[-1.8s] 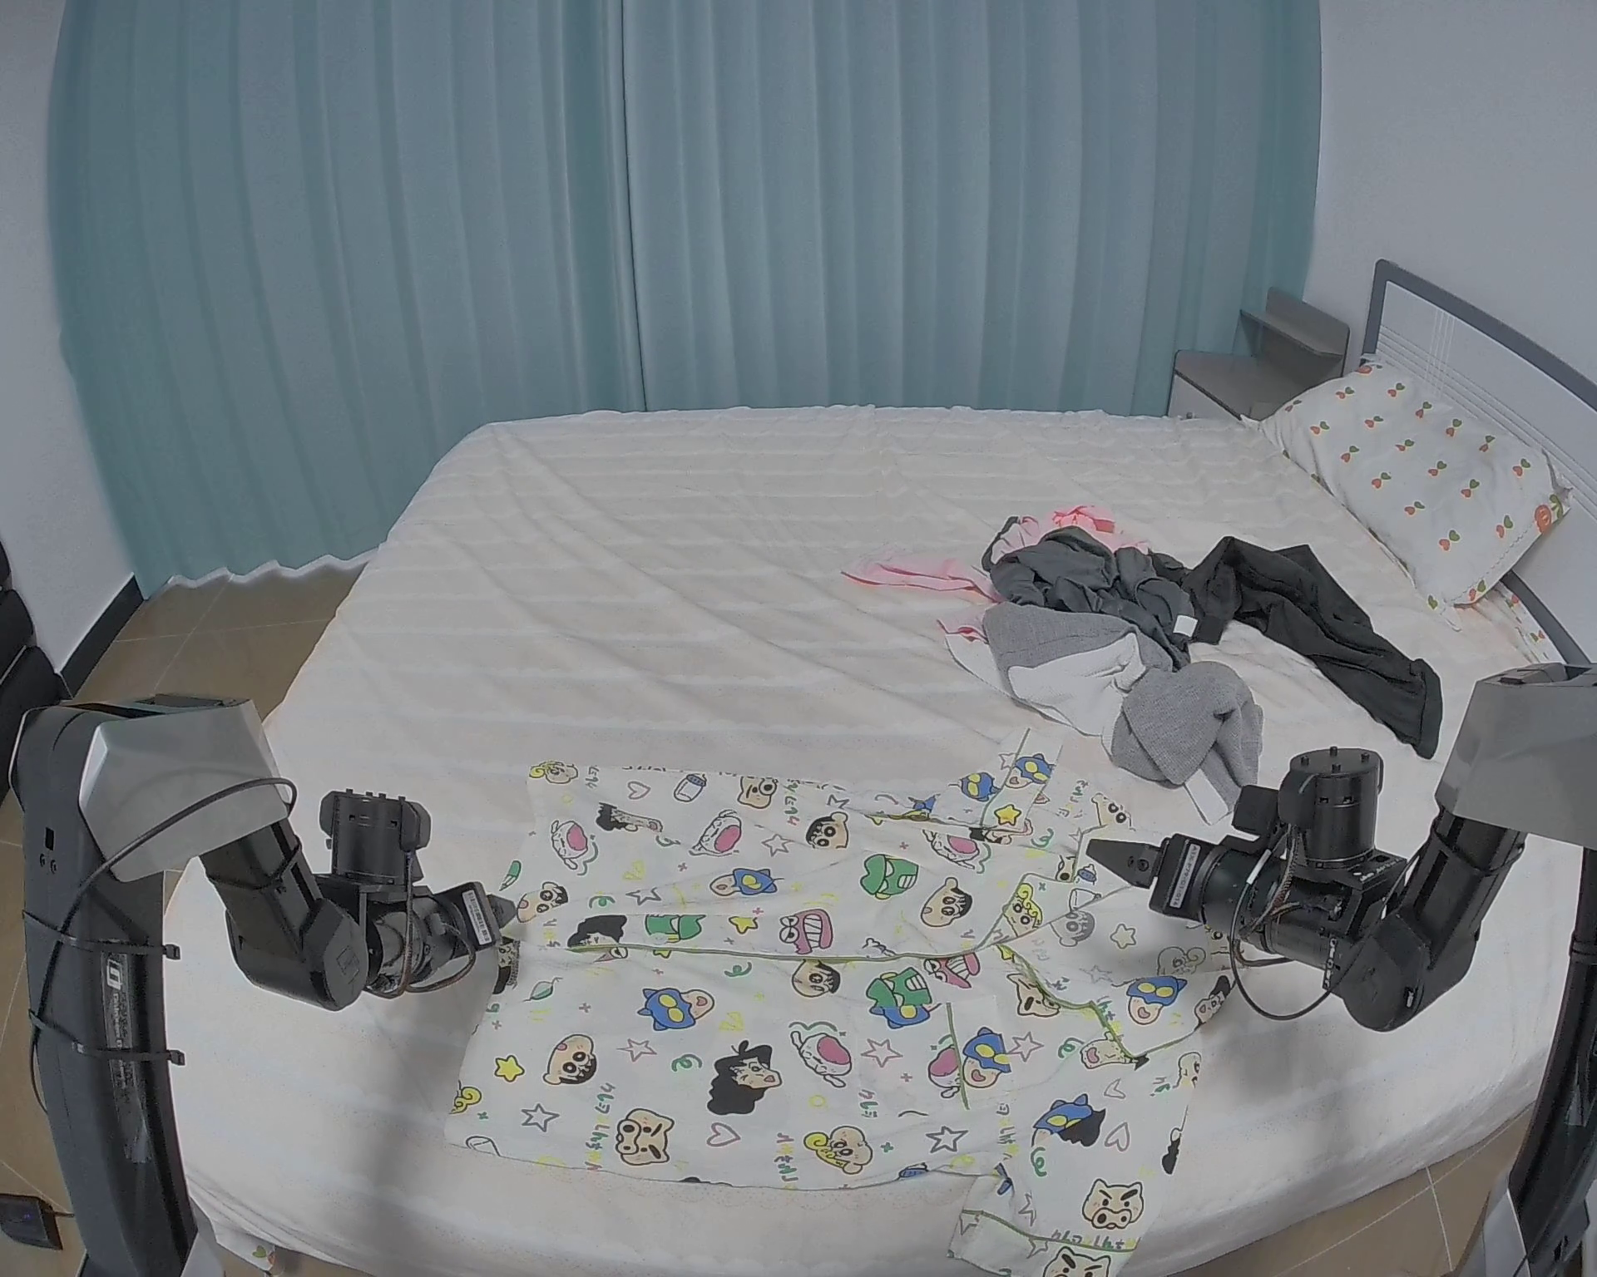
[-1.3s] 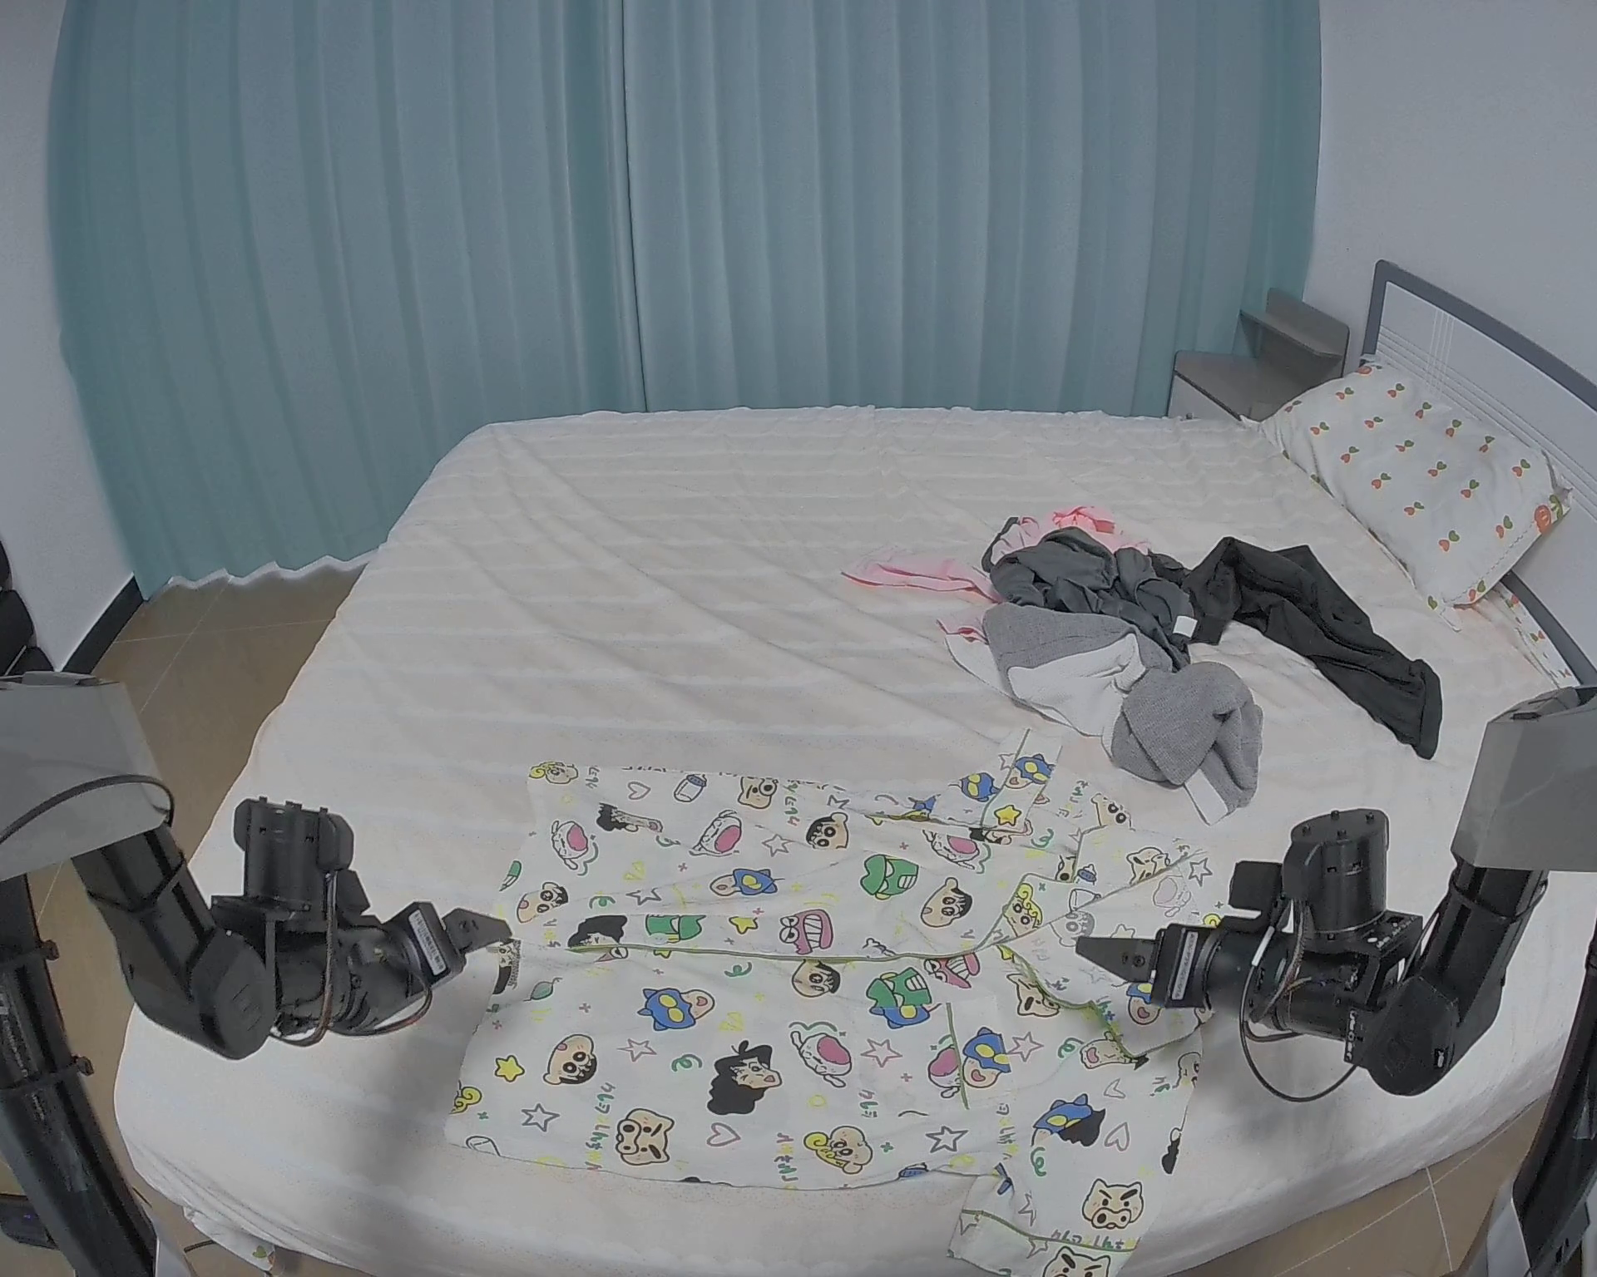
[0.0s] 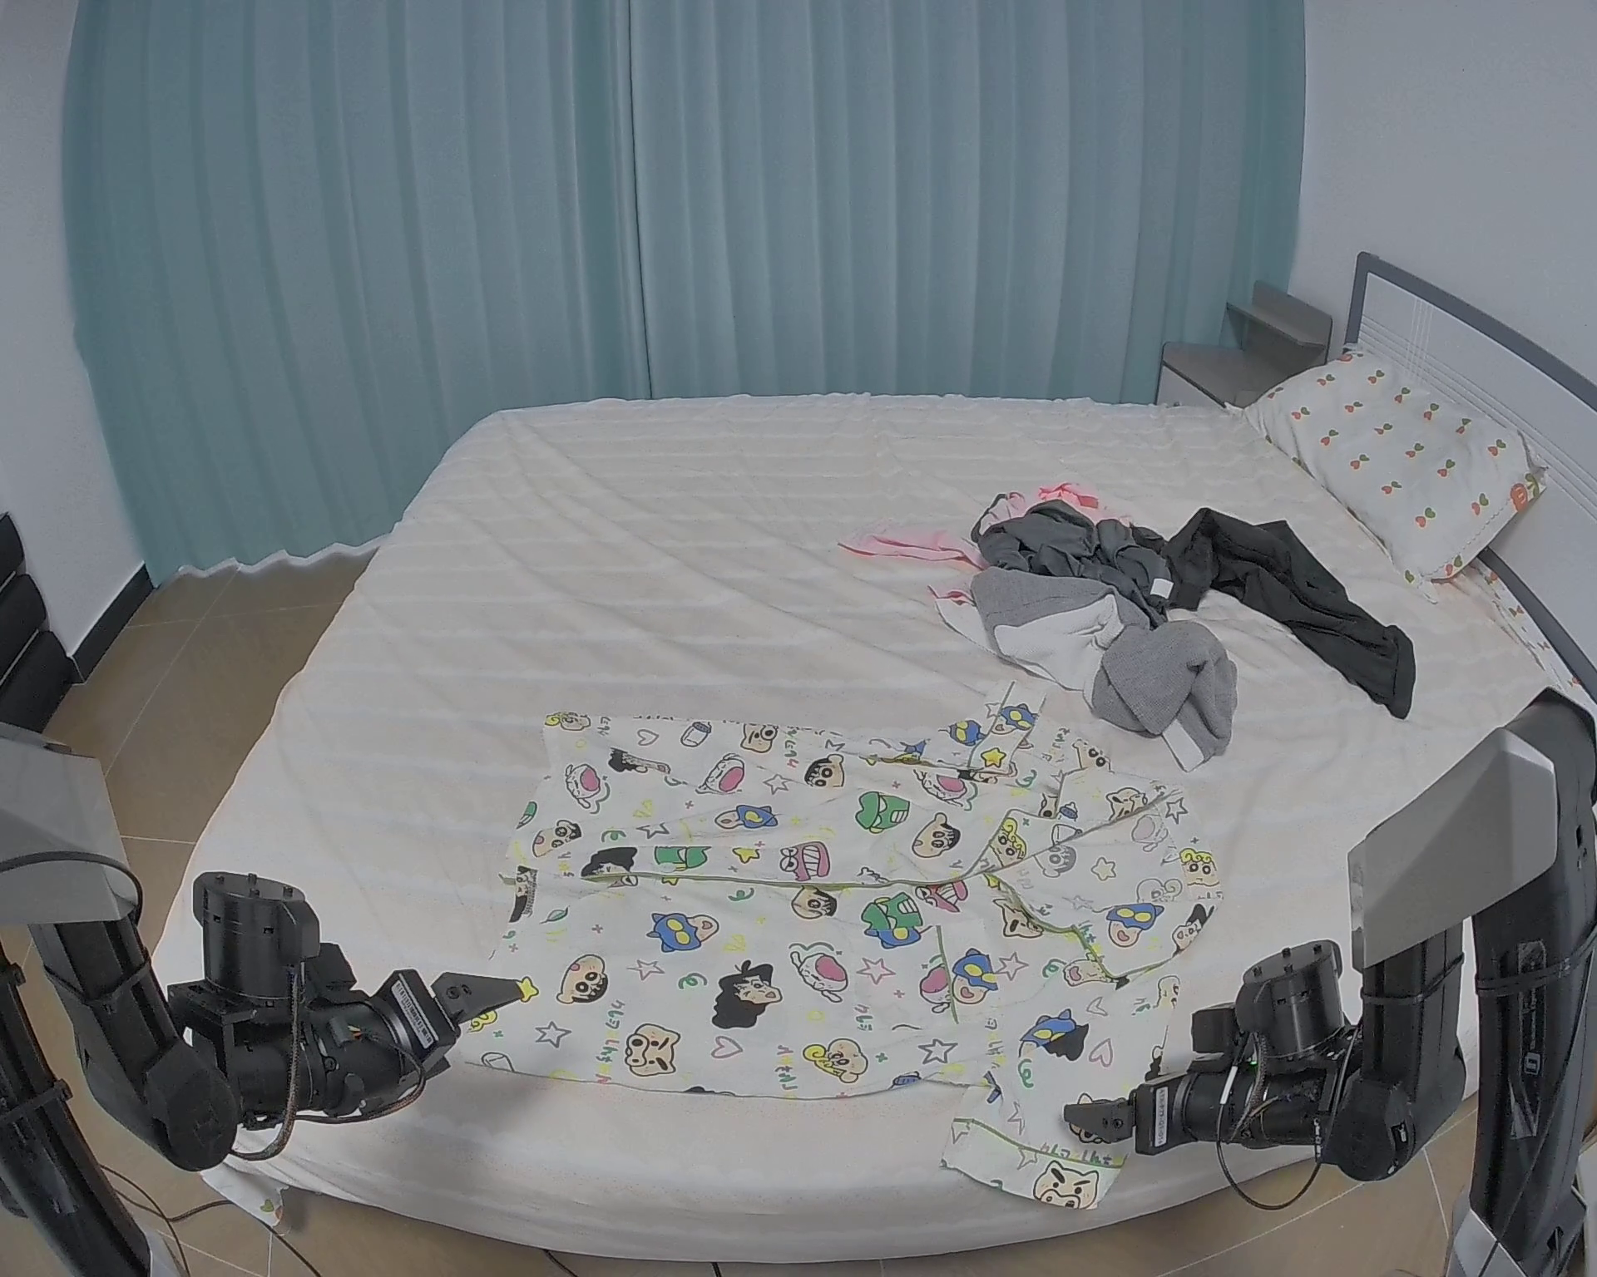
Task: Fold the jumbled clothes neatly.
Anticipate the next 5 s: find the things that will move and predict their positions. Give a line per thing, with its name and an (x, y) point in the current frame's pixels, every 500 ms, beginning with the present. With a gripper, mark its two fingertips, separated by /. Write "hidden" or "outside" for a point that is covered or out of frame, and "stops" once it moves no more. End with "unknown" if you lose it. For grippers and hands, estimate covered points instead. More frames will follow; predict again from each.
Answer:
robot's left gripper: (445, 1062)/(516, 995) (447, 1067)/(518, 1001) (447, 1070)/(519, 1005) (452, 1082)/(528, 1019) (452, 1051)/(537, 996) (471, 1068)/(567, 1032) (492, 1051)/(497, 1050) (472, 1115)/(477, 1114) (458, 1130)/(481, 1125) (417, 1084)/(515, 1050) (431, 1000)/(512, 944)
robot's right gripper: (1068, 1112)/(1160, 1084) (1048, 1121)/(1144, 1091) (1106, 1128)/(1111, 1126) (1145, 1136)/(1150, 1133) (1163, 1152)/(1168, 1149) (1163, 1145)/(1168, 1142) (1161, 1145)/(1166, 1142) (1168, 1155)/(1173, 1152) (1169, 1150)/(1174, 1147) (1169, 1141)/(1174, 1138) (1166, 1130)/(1171, 1127)

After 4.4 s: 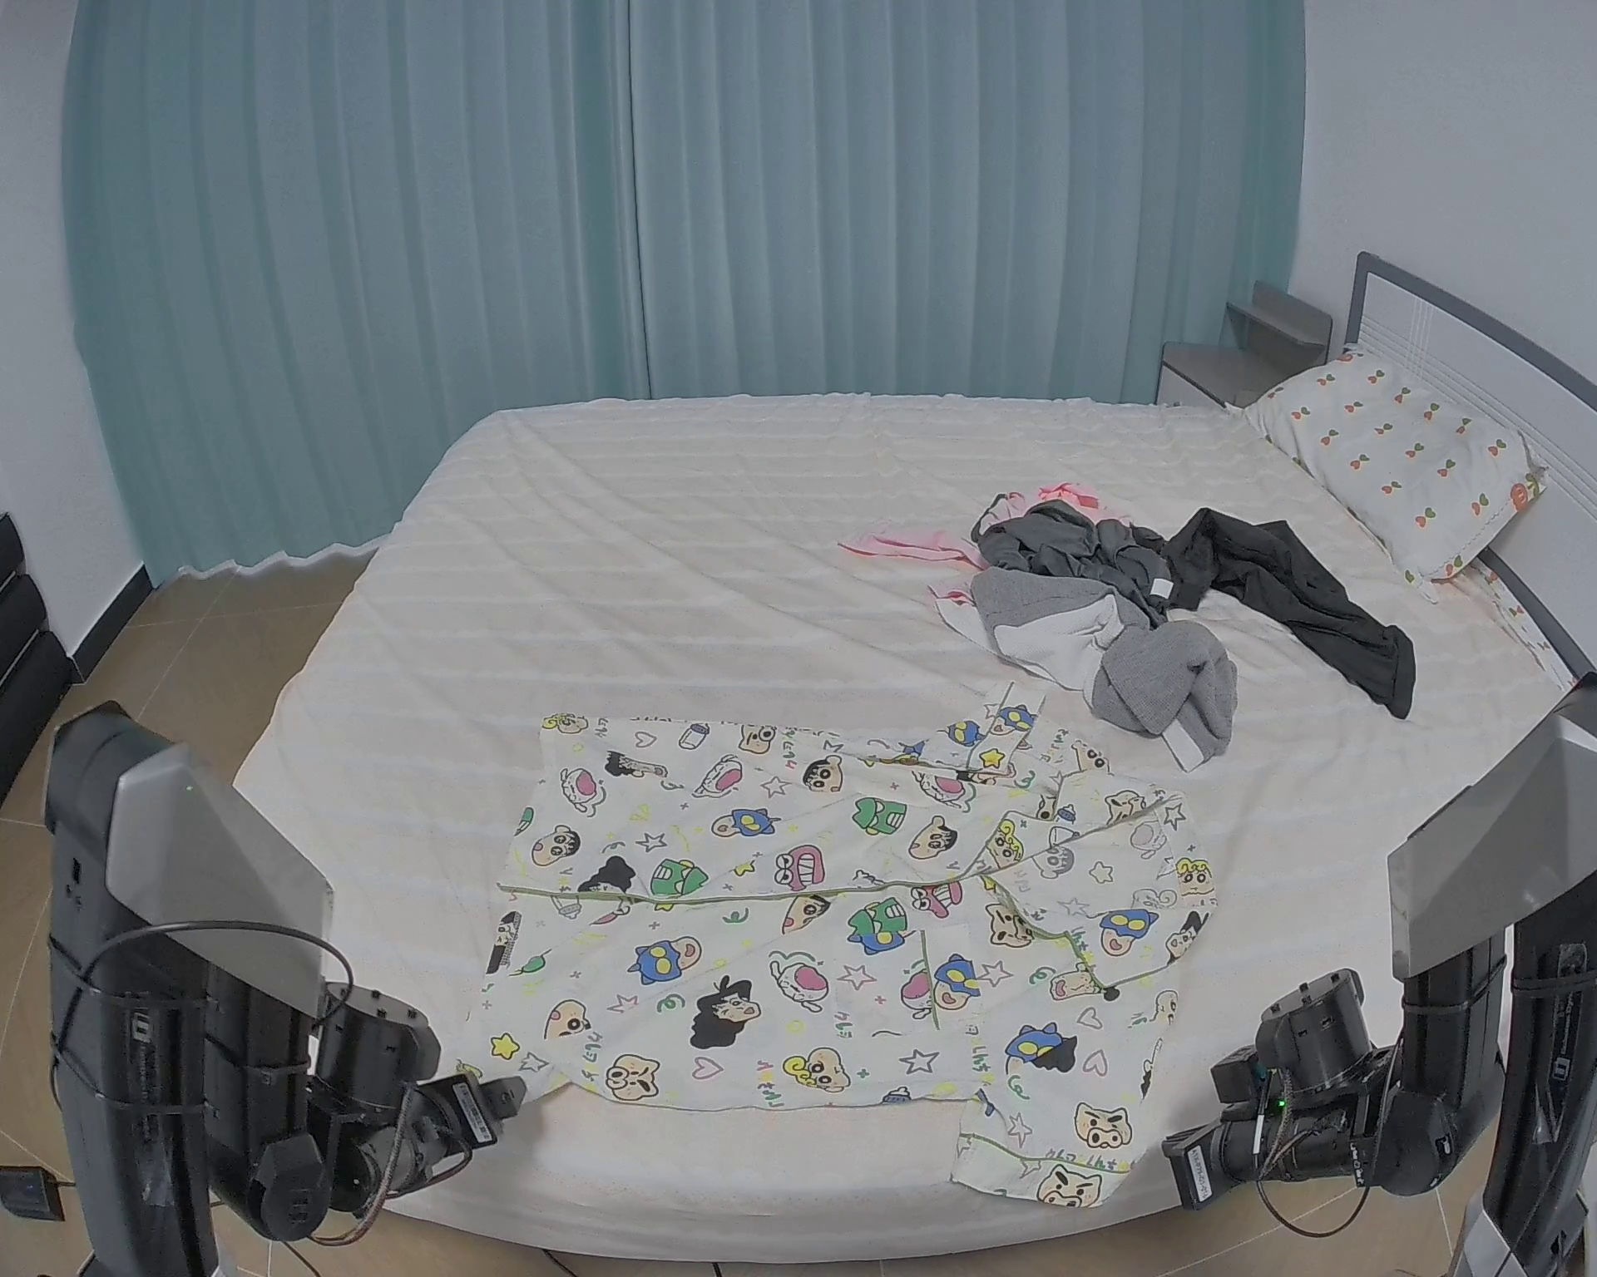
robot's left gripper: (409, 1107)/(511, 1078) (419, 999)/(504, 951) (471, 982)/(543, 913) (507, 960)/(586, 900) (563, 1006)/(655, 956) (610, 1042)/(711, 999) (639, 1032)/(742, 986) (639, 1040)/(742, 996) (470, 965)/(544, 899) (481, 966)/(558, 906) (491, 964)/(580, 910)

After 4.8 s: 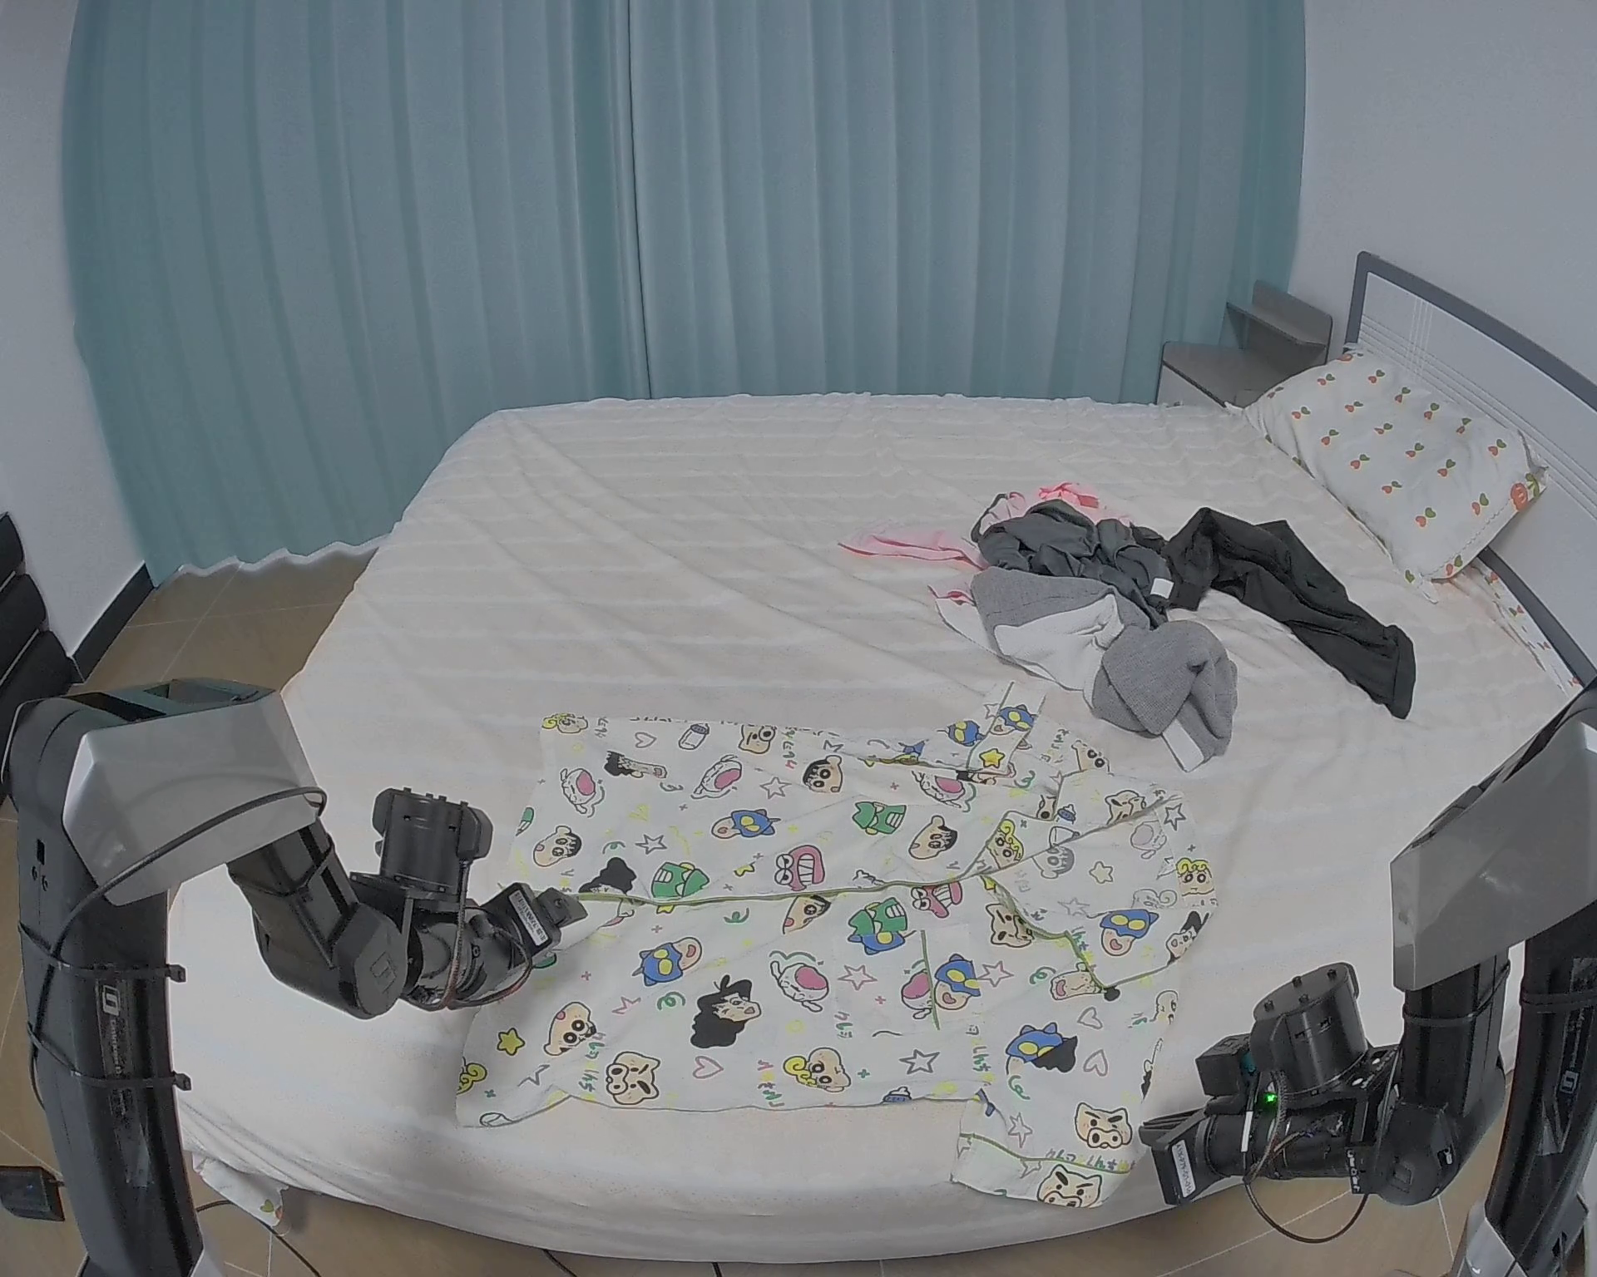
white cartoon-print pajama shirt: (841, 920) (841, 920) (841, 920) (841, 920) (841, 920) (841, 920) (841, 920) (841, 920) (842, 913) (843, 895) (845, 878)
robot's left gripper: (493, 973)/(577, 917) (478, 979)/(569, 930) (499, 990)/(599, 950) (517, 1003)/(625, 972) (580, 991)/(588, 989) (572, 982)/(575, 981) (545, 945)/(548, 945) (499, 877)/(502, 876) (493, 868)/(496, 866) (495, 920)/(497, 918) (488, 980)/(490, 978)
robot's right gripper: (1146, 1132)/(1151, 1129) (1146, 1131)/(1151, 1129) (1145, 1132)/(1149, 1129) (1144, 1133)/(1149, 1129) (1142, 1134)/(1147, 1130) (1142, 1133)/(1147, 1130) (1144, 1131)/(1149, 1128) (1145, 1131)/(1149, 1128) (1143, 1125)/(1148, 1122) (1129, 1103)/(1135, 1100) (1114, 1105)/(1119, 1103)

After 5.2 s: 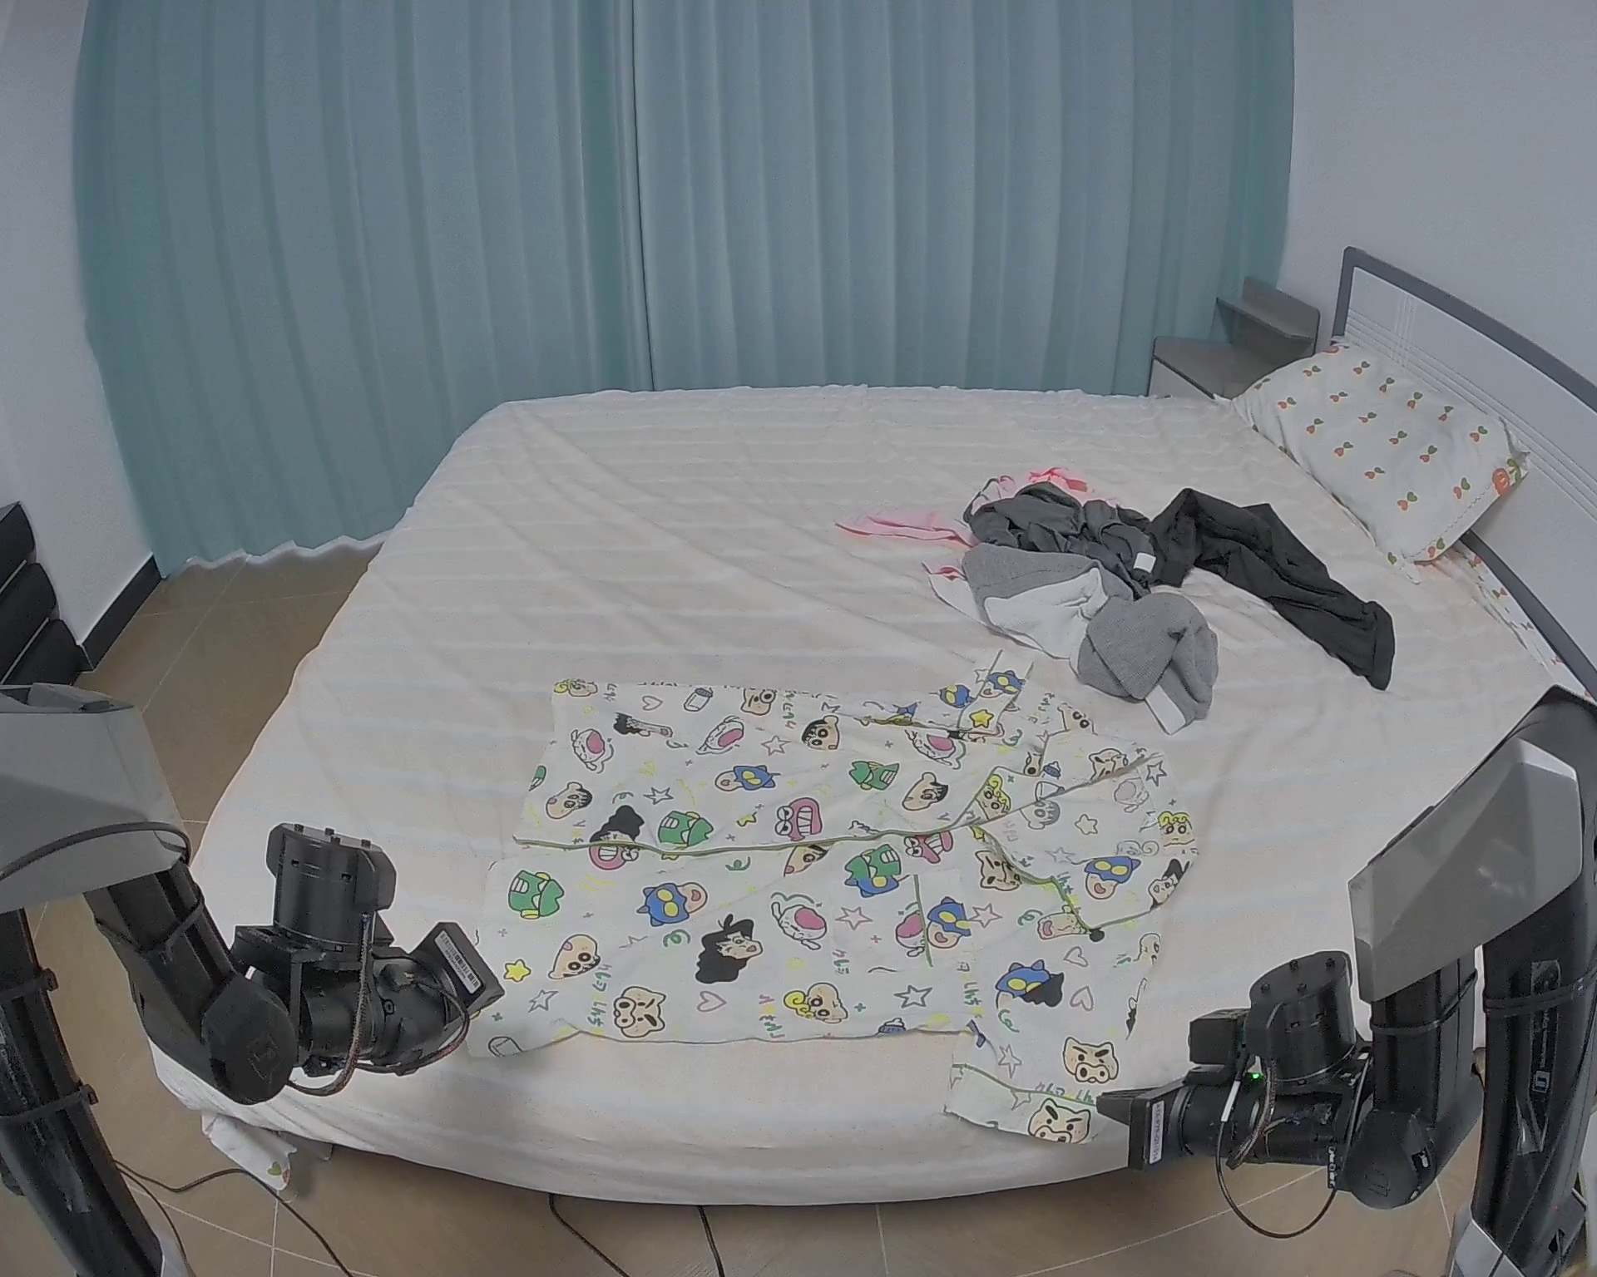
robot's left gripper: (497, 997)/(499, 995) (492, 1025)/(517, 1001) (468, 1023)/(552, 961) (489, 1048)/(575, 992) (490, 1016)/(568, 957) (517, 987)/(521, 984) (485, 977)/(489, 974) (481, 983)/(485, 980) stops
robot's right gripper: (1100, 1094)/(1105, 1093) (1079, 1063)/(1083, 1062) (1073, 1051)/(1077, 1051) (1070, 1051)/(1075, 1051) (1069, 1053)/(1073, 1052) (1069, 1059)/(1073, 1058) (1084, 1047)/(1088, 1047) (1063, 1062)/(1152, 1054) (1035, 1057)/(1125, 1046) (1022, 1044)/(1114, 1033) (1068, 1039)/(1073, 1038)

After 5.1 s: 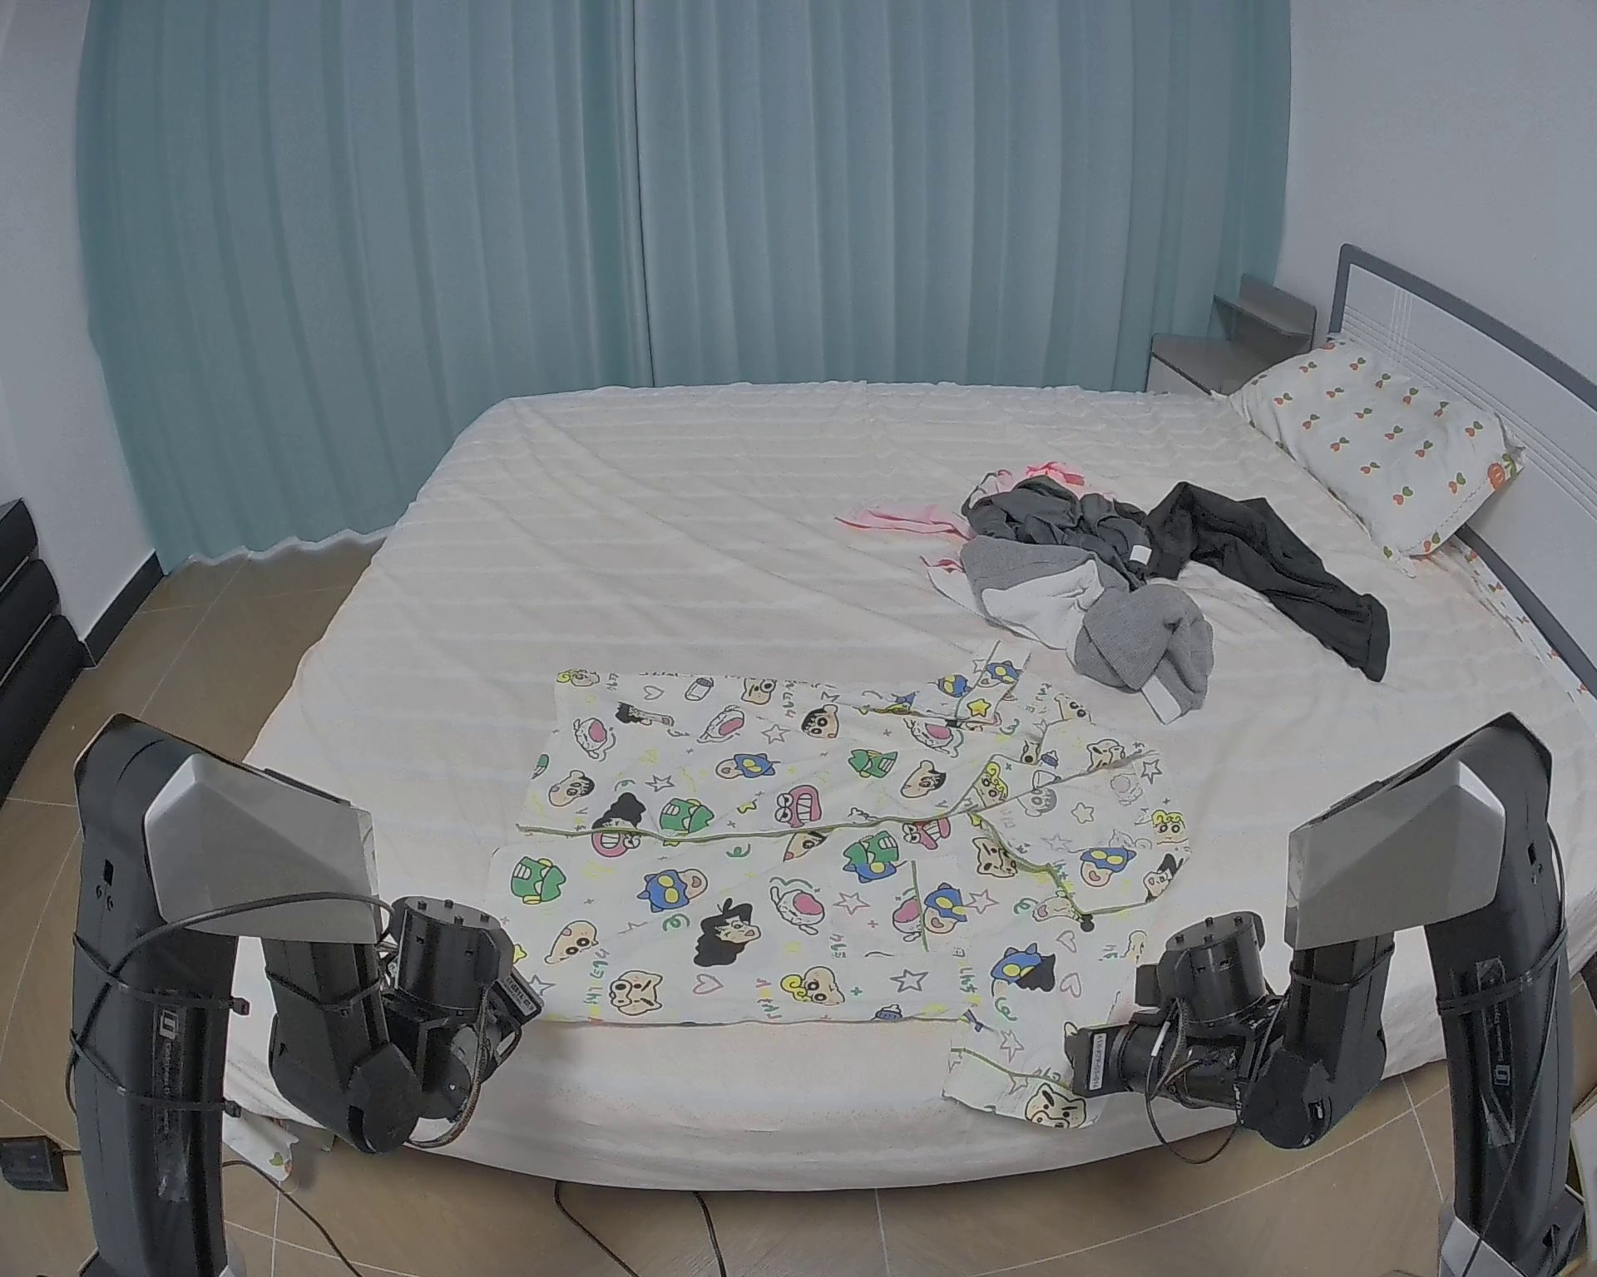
white cartoon-print pajama shirt: (846, 855) (841, 858) (836, 865) (836, 860) (838, 850) (846, 836) (845, 817) (844, 798) stops
robot's left gripper: (482, 989)/(486, 987) (473, 1001)/(477, 999) (470, 1020)/(474, 1018) (472, 990)/(476, 988) (473, 932)/(477, 930) (480, 871)/(485, 869) (481, 823)/(485, 821) (489, 800)/(493, 798) (510, 784)/(514, 782) (503, 794)/(561, 755) (470, 812)/(539, 746)
robot's right gripper: (1074, 1040)/(1079, 1039) (1084, 1055)/(1089, 1055) (1091, 1075)/(1095, 1074) (1088, 1040)/(1092, 1039) (1110, 977)/(1114, 977) (1112, 927)/(1116, 926) (1107, 851)/(1111, 851) (1104, 784)/(1108, 785) (1094, 758)/(1098, 759) stops

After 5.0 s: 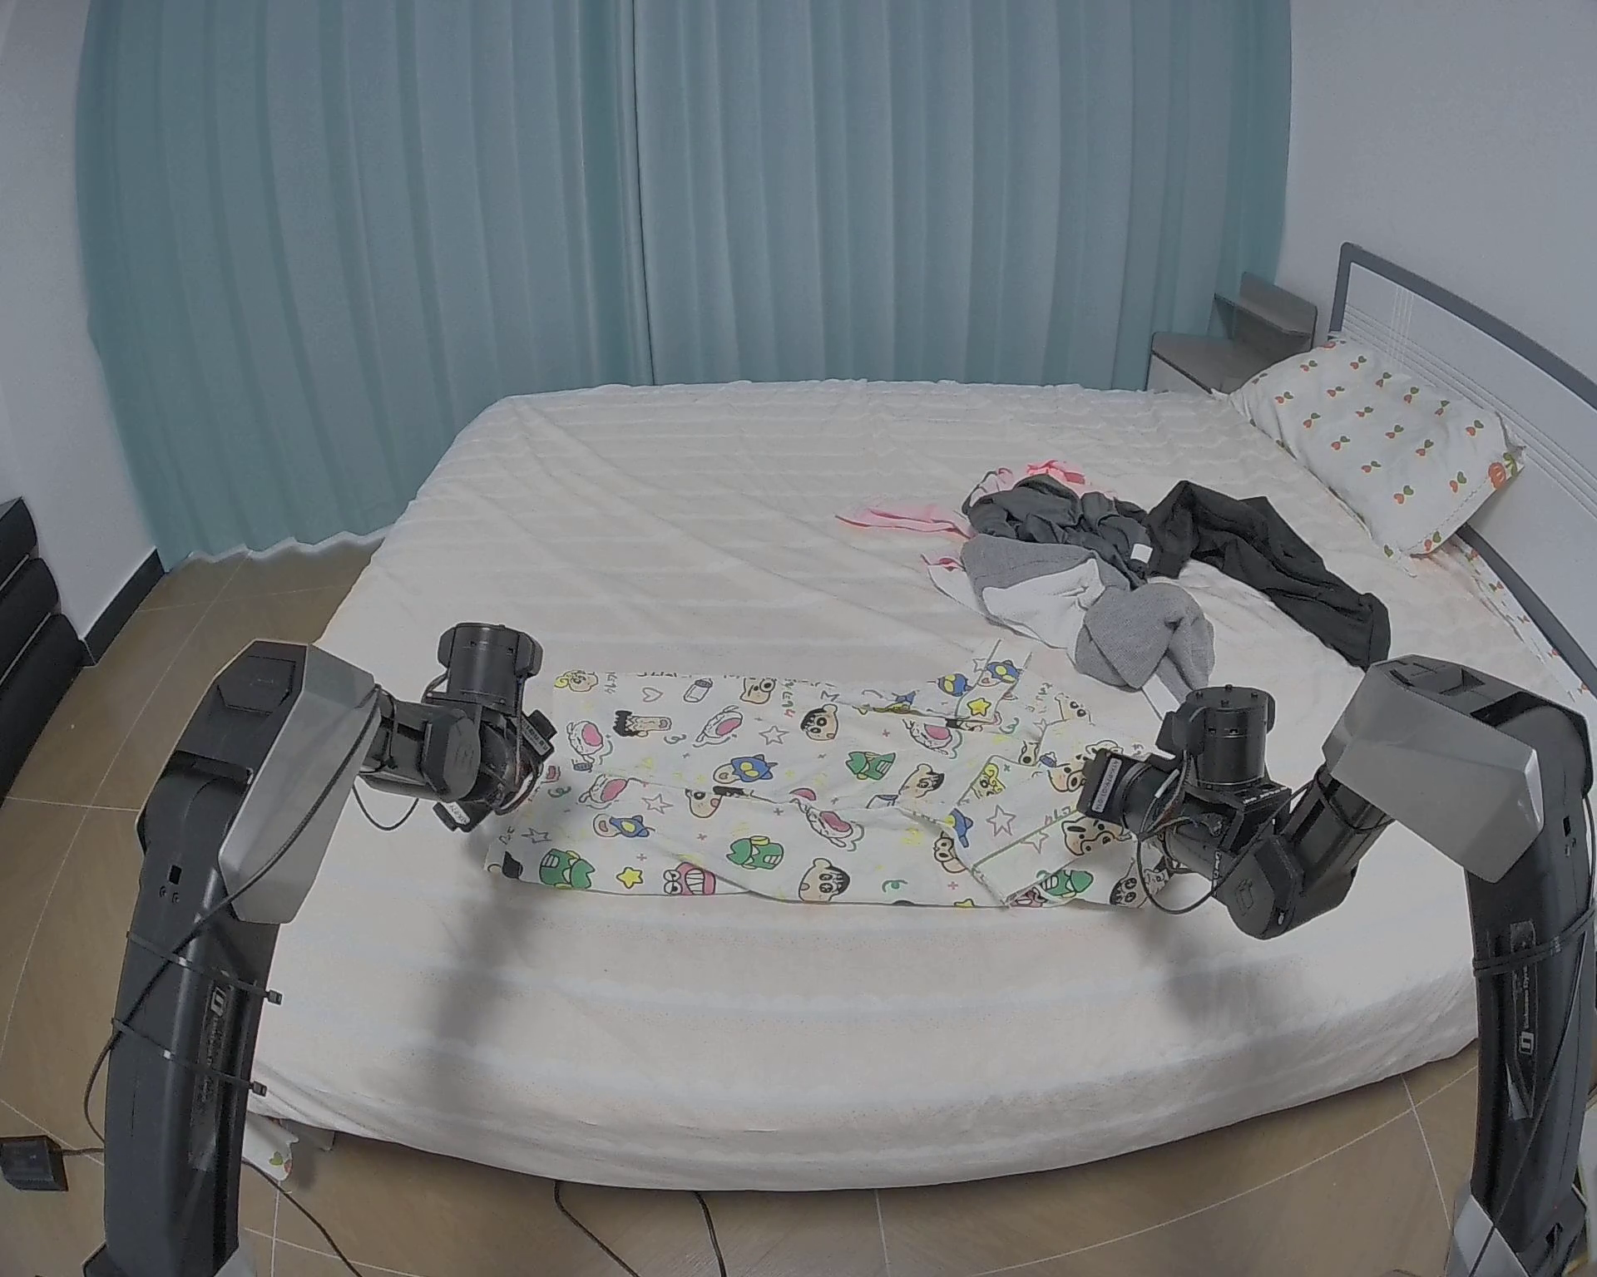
robot's left gripper: (470, 812)/(539, 746) (444, 850)/(509, 772) (430, 924)/(475, 823) (436, 946)/(468, 835) (434, 947)/(466, 837) (439, 954)/(471, 845) (470, 971)/(506, 865) (474, 978)/(511, 873) (474, 979)/(511, 875) stops
robot's right gripper: (1089, 767)/(1093, 768) (1069, 728)/(1144, 769) (1069, 750)/(1128, 825) (1034, 811)/(1094, 885) (1079, 794)/(1137, 866) (1072, 761)/(1128, 841) (1042, 785)/(1100, 859) (1061, 813)/(1072, 828) (1070, 815)/(1073, 818) (1069, 838)/(1072, 841) (1039, 854)/(1102, 909)

